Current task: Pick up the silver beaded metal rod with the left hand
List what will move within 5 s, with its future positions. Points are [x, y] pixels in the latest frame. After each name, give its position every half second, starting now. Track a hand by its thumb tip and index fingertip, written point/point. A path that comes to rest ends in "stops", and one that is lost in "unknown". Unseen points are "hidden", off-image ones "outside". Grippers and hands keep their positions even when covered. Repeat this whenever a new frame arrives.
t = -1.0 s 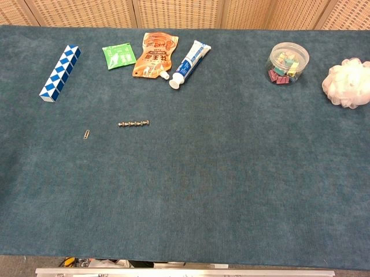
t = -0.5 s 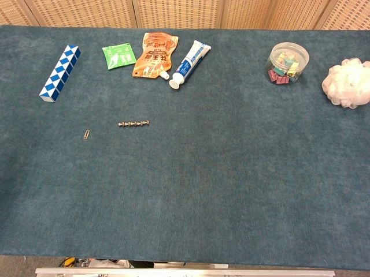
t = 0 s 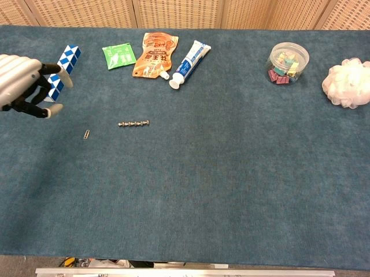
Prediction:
left robot hand: [61, 107]/[71, 85] [106, 122]/[114, 104] [115, 131]/[118, 116] [121, 126]/[122, 114] [122, 121]/[123, 108] [125, 123]/[126, 111] [126, 121]/[128, 112] [126, 123]/[128, 115] [126, 125]/[127, 118] stops

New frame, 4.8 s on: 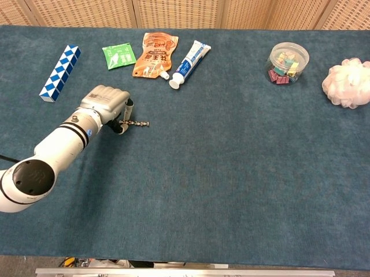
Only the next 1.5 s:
silver beaded metal rod: [134, 123] [133, 121] [108, 113] [88, 107]
left robot hand: [126, 126]/[126, 120] [124, 121]/[124, 115] [100, 113]/[101, 106] [81, 106]/[82, 99]

